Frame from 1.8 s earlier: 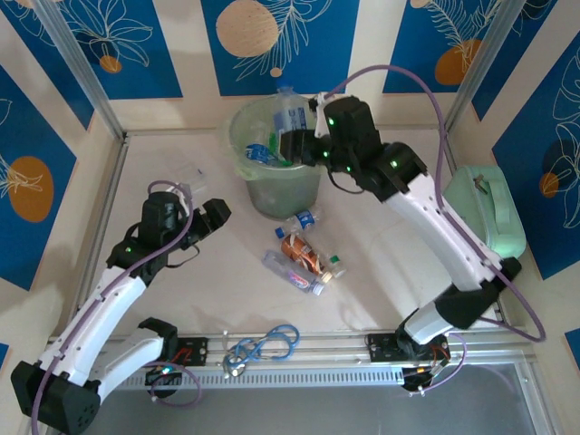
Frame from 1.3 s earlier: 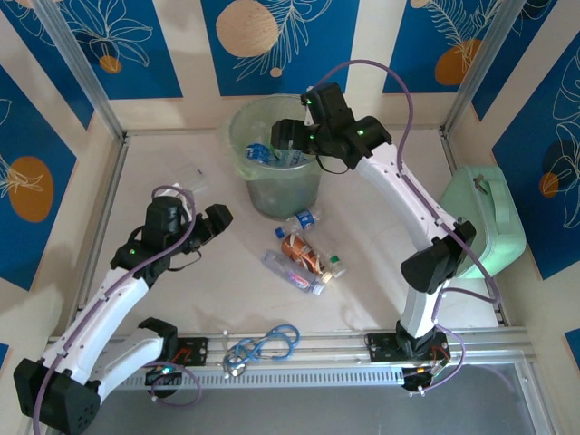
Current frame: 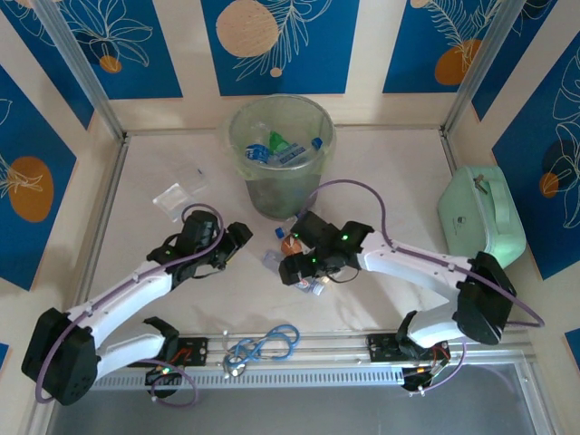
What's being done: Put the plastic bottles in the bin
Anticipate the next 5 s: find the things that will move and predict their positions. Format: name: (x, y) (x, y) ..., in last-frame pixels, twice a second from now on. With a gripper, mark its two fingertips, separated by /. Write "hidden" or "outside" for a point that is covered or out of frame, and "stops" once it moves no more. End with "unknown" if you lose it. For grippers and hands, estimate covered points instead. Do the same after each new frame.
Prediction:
clear bottle with red-purple label and white cap: (292, 272) (290, 274) (288, 277) (280, 271) (272, 217) (277, 149) (280, 143) (283, 138) (286, 141) stops
robot's left gripper: (234, 250)/(249, 235) (229, 249)/(244, 234) (228, 251)/(243, 235) (228, 251)/(242, 235) (219, 248)/(235, 233) (217, 237)/(235, 226) (217, 238)/(236, 228) (224, 236)/(244, 226) (249, 239)/(270, 232) (257, 240)/(275, 233) (249, 239)/(268, 232)
robot's right gripper: (289, 275)/(316, 267) (287, 278)/(313, 267) (286, 287)/(309, 275) (287, 289)/(304, 279) (267, 255)/(284, 244) (278, 129)/(297, 127) (285, 131)/(313, 132) (293, 142)/(321, 142) (339, 204)/(365, 212) (319, 239)/(346, 246) (311, 244)/(338, 246)

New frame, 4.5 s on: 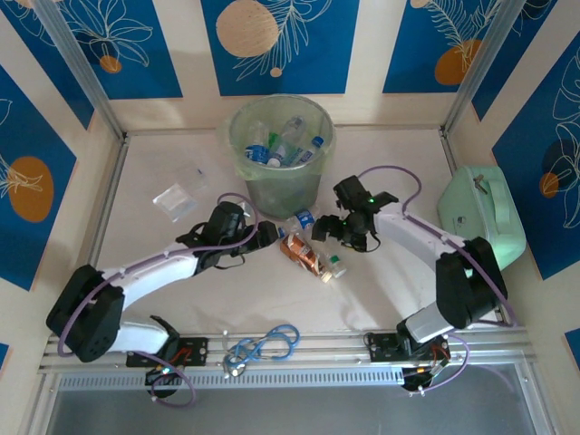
clear bottle with green and white label: (322, 254) (325, 250) (328, 247) (328, 236) (315, 202) (311, 184) (307, 167) (299, 157) (291, 147) (284, 145) (282, 151)
robot's left gripper: (257, 240)/(276, 233) (249, 239)/(268, 232) (246, 240)/(266, 233) (255, 231)/(274, 225) (299, 216)/(305, 218) (308, 211)/(308, 214) (310, 207)/(309, 210) (307, 202)/(310, 204) (270, 141)/(279, 142) (260, 148)/(283, 150) (235, 154)/(255, 155)
robot's right gripper: (319, 239)/(347, 246) (311, 244)/(338, 246) (320, 249)/(340, 250) (320, 232)/(337, 234) (311, 187)/(324, 190) (306, 163)/(317, 169) (304, 163)/(313, 169) (307, 160)/(326, 172) (366, 165)/(386, 187) (367, 181)/(386, 204) (345, 196)/(361, 218)

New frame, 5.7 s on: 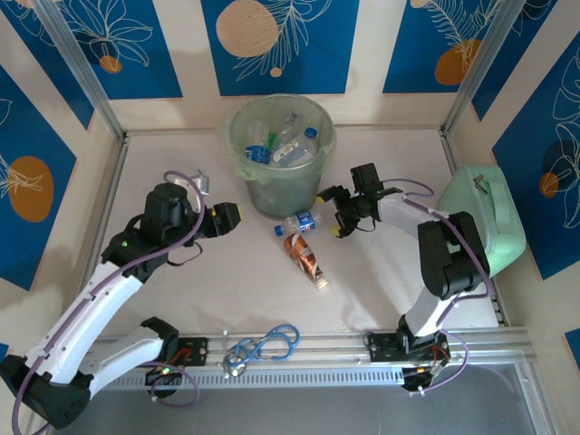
clear bottle with dark blue label and blue cap: (301, 222) (301, 222) (302, 223) (307, 222) (306, 214) (299, 198) (295, 179) (283, 122) (275, 123) (272, 142) (273, 143)
robot's left gripper: (220, 213)/(237, 210) (221, 214)/(238, 210) (221, 214)/(238, 209) (225, 212)/(243, 208) (257, 209)/(267, 205) (267, 209)/(273, 205) (273, 206)/(275, 205) (252, 129)/(255, 127) (250, 123)/(259, 116) (244, 122)/(256, 114) (227, 155)/(237, 150)
robot's right gripper: (321, 203)/(333, 227) (316, 208)/(326, 231) (317, 213)/(324, 230) (323, 210)/(331, 225) (323, 197)/(331, 211) (316, 180)/(323, 192) (315, 176)/(323, 192) (332, 166)/(345, 190) (339, 175)/(353, 198) (338, 181)/(354, 203) (301, 253)/(330, 260)

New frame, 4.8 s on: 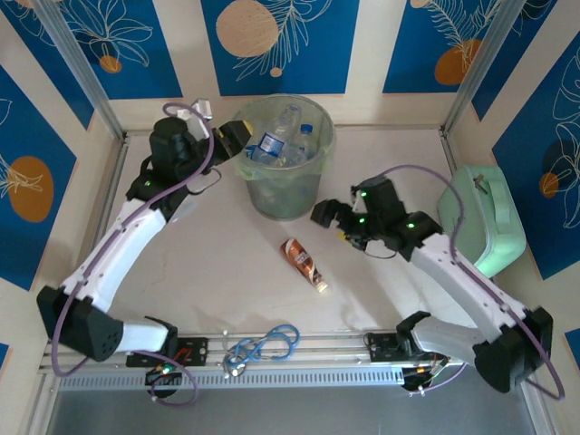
brown coffee bottle: (303, 264) (304, 264) (307, 261) (308, 261) (298, 242) (297, 180) (312, 116) (310, 120) (305, 128) (300, 133) (295, 135)
robot's left gripper: (239, 133)/(249, 127) (219, 189)/(229, 184) (218, 198)/(229, 193) (221, 200)/(231, 195) (221, 201)/(232, 195) (221, 196)/(230, 190) (221, 201)/(231, 195) (222, 201)/(232, 195) (222, 202)/(231, 196) (222, 206)/(232, 200) (222, 207)/(232, 201)
robot's right gripper: (314, 218)/(339, 233) (297, 266)/(328, 268) (292, 260)/(323, 259) (300, 262)/(321, 260) (294, 257)/(313, 255) (288, 173)/(305, 175) (302, 111)/(318, 119) (300, 111)/(323, 125) (300, 113)/(319, 122) (293, 107)/(304, 110) (292, 115)/(302, 117)

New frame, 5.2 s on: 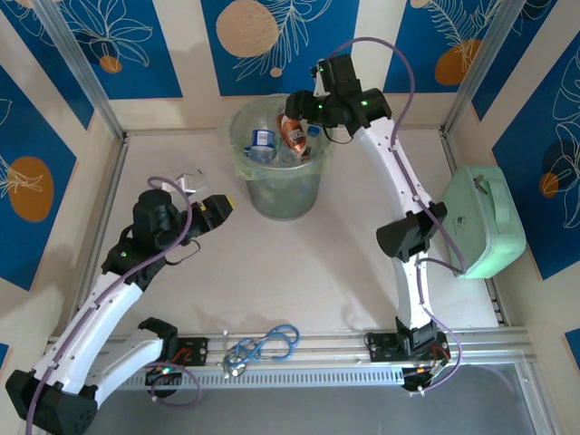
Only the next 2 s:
robot's left gripper: (220, 207)/(231, 201) (163, 194)/(198, 185) (154, 221)/(188, 216) (163, 211)/(195, 209) (165, 207)/(197, 206)
robot's right gripper: (291, 110)/(311, 113) (341, 155)/(377, 159) (373, 226)/(407, 229) (380, 206)/(411, 209) (373, 200)/(403, 202)

